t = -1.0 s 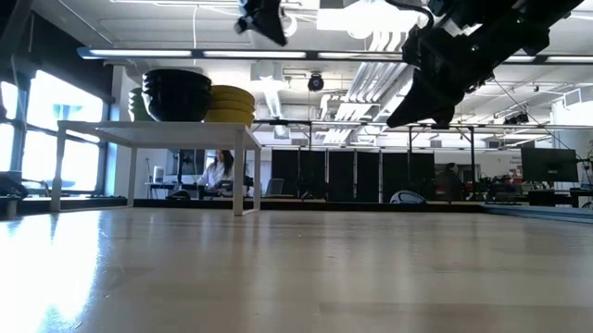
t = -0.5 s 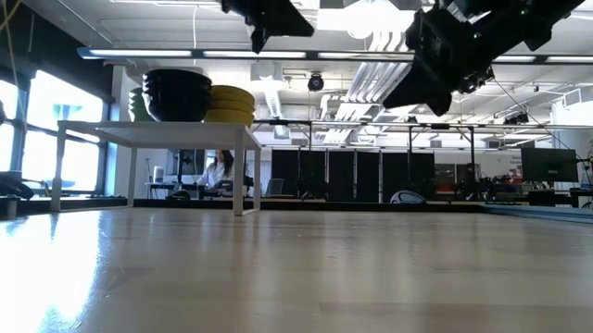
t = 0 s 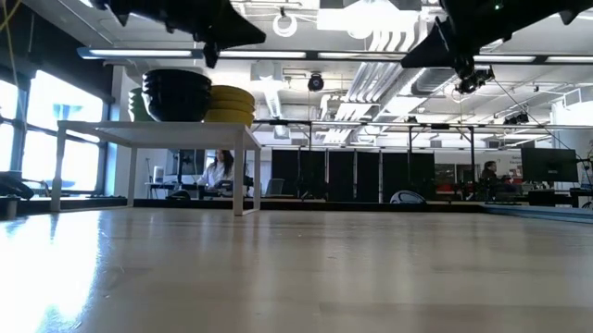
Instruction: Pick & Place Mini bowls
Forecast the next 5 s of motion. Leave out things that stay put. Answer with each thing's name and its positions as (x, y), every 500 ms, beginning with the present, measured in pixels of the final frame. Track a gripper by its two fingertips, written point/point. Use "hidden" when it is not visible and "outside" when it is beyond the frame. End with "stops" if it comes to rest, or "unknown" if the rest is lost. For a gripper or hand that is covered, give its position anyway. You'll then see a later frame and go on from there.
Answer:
robot's left gripper: (267, 35)/(267, 35) (214, 46)/(214, 46) (163, 60)/(163, 60) (150, 79)/(150, 79) (162, 93)/(162, 93) (160, 98)/(160, 98) stops
robot's right gripper: (400, 64)/(400, 64) (404, 58)/(404, 58) (413, 53)/(413, 53) (436, 72)/(436, 72) (437, 80)/(437, 80) (455, 68)/(455, 68) (453, 92)/(453, 92) (452, 92)/(452, 92) (452, 96)/(452, 96) (447, 99)/(447, 99) (452, 95)/(452, 95)

